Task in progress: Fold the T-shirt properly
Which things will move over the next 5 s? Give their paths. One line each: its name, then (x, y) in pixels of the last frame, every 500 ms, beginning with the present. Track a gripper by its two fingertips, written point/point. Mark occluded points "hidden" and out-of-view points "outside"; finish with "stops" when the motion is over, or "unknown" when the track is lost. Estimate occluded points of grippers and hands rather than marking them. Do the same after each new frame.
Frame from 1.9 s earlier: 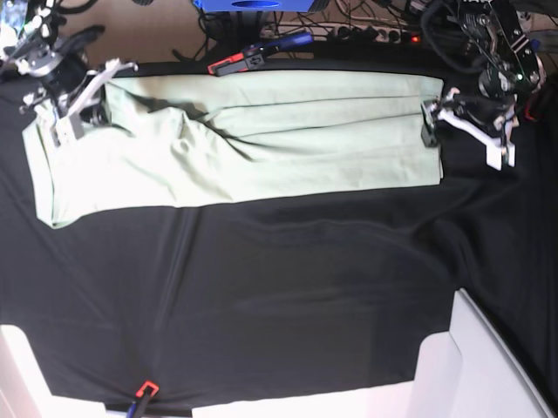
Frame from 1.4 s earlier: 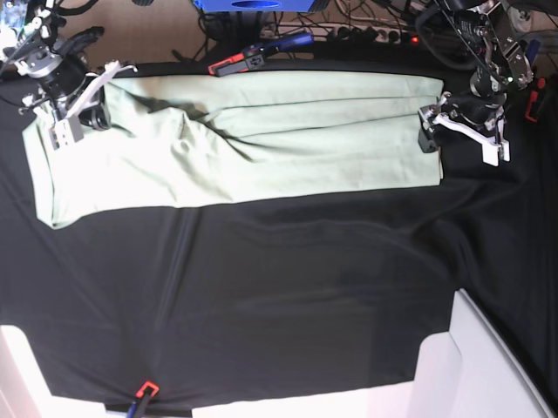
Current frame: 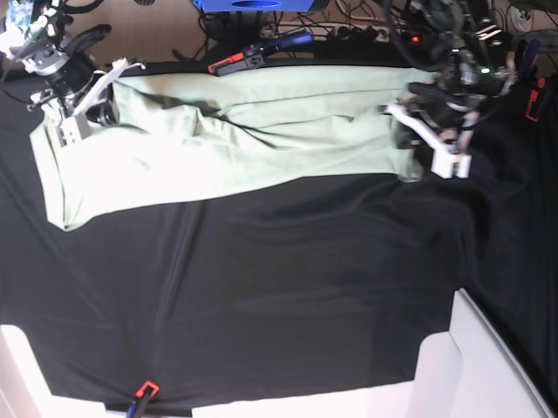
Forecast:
pale green T-shirt: (220, 138) (202, 138) (184, 138) (179, 138) stops
robot's left gripper: (394, 138)/(392, 138) (288, 160)/(285, 160) (227, 165)/(224, 164) (219, 148)/(217, 147) (198, 140)/(196, 138) (205, 176)/(180, 155) (352, 168)/(351, 167) (489, 135)/(488, 135) (516, 100)/(515, 100) (511, 90)/(511, 90) (512, 90)/(511, 90)
robot's right gripper: (115, 119)/(114, 120) (113, 118)/(112, 118) (112, 119)/(112, 120) (112, 124)/(111, 124) (112, 124)/(111, 124) (111, 124)/(111, 125) (79, 141)/(79, 141) (155, 150)/(155, 150) (208, 162)/(176, 187) (211, 167)/(186, 186) (206, 179)/(205, 180)

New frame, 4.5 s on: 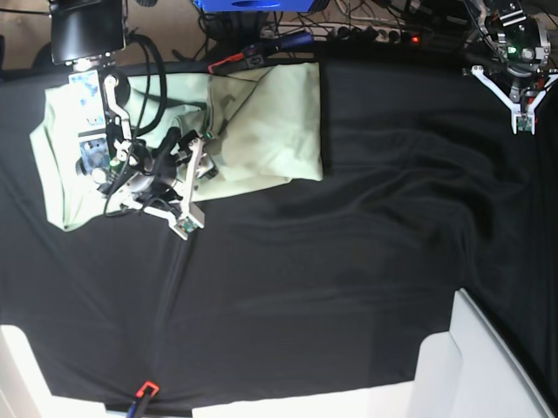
robot's right gripper: (211, 167)/(186, 186) (206, 179)/(205, 180) (193, 190)/(192, 190) (179, 184)/(178, 185) (180, 132)/(149, 146) (201, 85)/(171, 97) (204, 90)/(174, 102) (191, 97)/(190, 97) (177, 92)/(176, 93) (160, 87)/(159, 88) (170, 103)/(150, 110)

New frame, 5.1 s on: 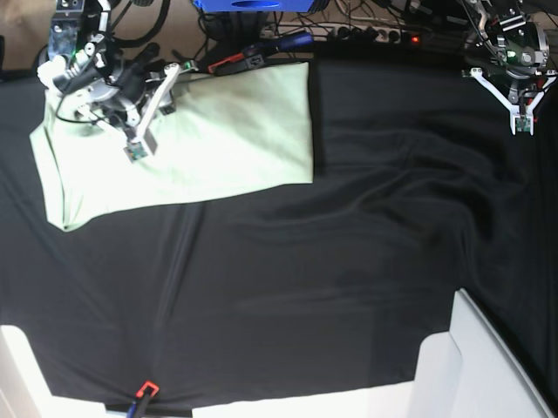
pale green T-shirt: (172, 139) (172, 139) (172, 139) (172, 139) (173, 139) (174, 139) (172, 139) (164, 138) (159, 137) (157, 141) (169, 141)
robot's right gripper: (172, 105)/(158, 110) (57, 162)/(51, 163) (46, 137)/(9, 128) (60, 154)/(28, 141) (68, 159)/(38, 145) (89, 159)/(63, 149) (94, 142)/(87, 140) (72, 133)/(71, 133) (53, 152)/(51, 152) (62, 163)/(60, 162) (113, 151)/(112, 151)

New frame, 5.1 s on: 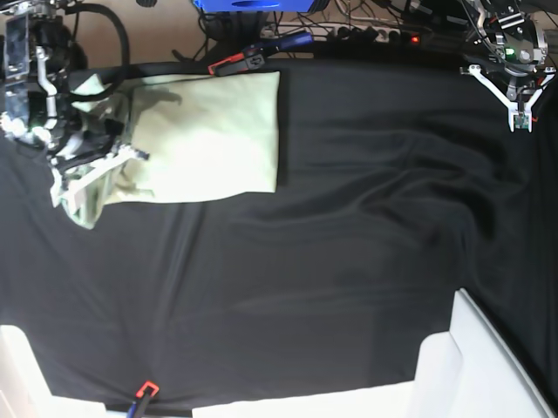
pale green T-shirt: (173, 141) (195, 138) (203, 136) (211, 135) (217, 134) stops
robot's left gripper: (507, 87)/(507, 87) (508, 87)/(507, 87) (507, 87)/(506, 87) (507, 87)/(506, 87) (506, 87)/(506, 87) (506, 84)/(505, 84) (502, 86)/(501, 86) (502, 88)/(501, 88) (448, 121)/(429, 120) (383, 143)/(358, 141) (326, 122)/(295, 113)
robot's right gripper: (123, 147)/(121, 146) (179, 130)/(177, 129) (210, 132)/(208, 131) (243, 126)/(241, 125) (320, 106)/(285, 108) (257, 106)/(257, 106) (231, 101)/(231, 101) (253, 84)/(253, 84) (201, 133)/(197, 132) (158, 161)/(132, 151) (131, 166)/(107, 155)

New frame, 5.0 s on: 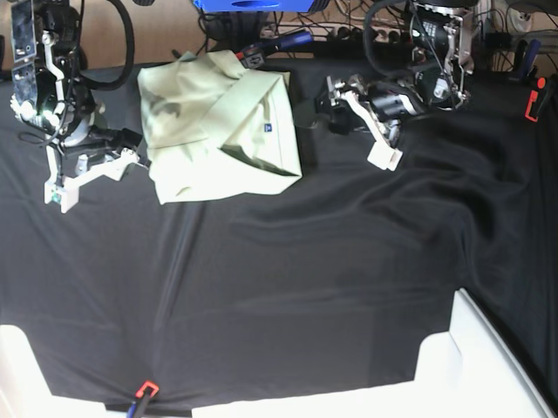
pale green T-shirt: (216, 131) (216, 131) (215, 130) (226, 134) (275, 163) (287, 199) (274, 223) (261, 226) (250, 225) (259, 234) (258, 239)
robot's left gripper: (326, 122)/(295, 113) (285, 123)/(252, 114) (244, 134)/(215, 123) (246, 125)/(243, 123) (311, 183)/(307, 181) (315, 238)/(312, 233) (281, 252)/(279, 247) (268, 258)/(267, 253) (249, 252)/(249, 246) (265, 258)/(264, 253) (270, 300)/(266, 258)

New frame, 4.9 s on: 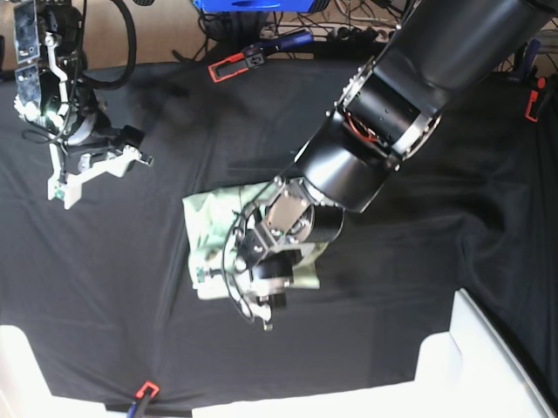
robot's left gripper: (266, 284)/(262, 251) (259, 356)/(258, 312) (309, 235)/(309, 235) (283, 205)/(283, 205) (296, 189)/(296, 188) (320, 214)/(320, 214) (325, 282)/(325, 282) (454, 187)/(453, 187) (479, 131)/(479, 131) (459, 120)/(459, 120) (426, 98)/(426, 98)
robot's right gripper: (133, 161)/(109, 150) (133, 162)/(109, 150) (128, 159)/(123, 157) (155, 161)/(149, 160) (154, 160)/(148, 159) (155, 160)/(150, 159) (158, 158)/(152, 157) (212, 194)/(206, 195) (242, 214)/(236, 217) (222, 214)/(216, 217) (139, 168)/(133, 171)

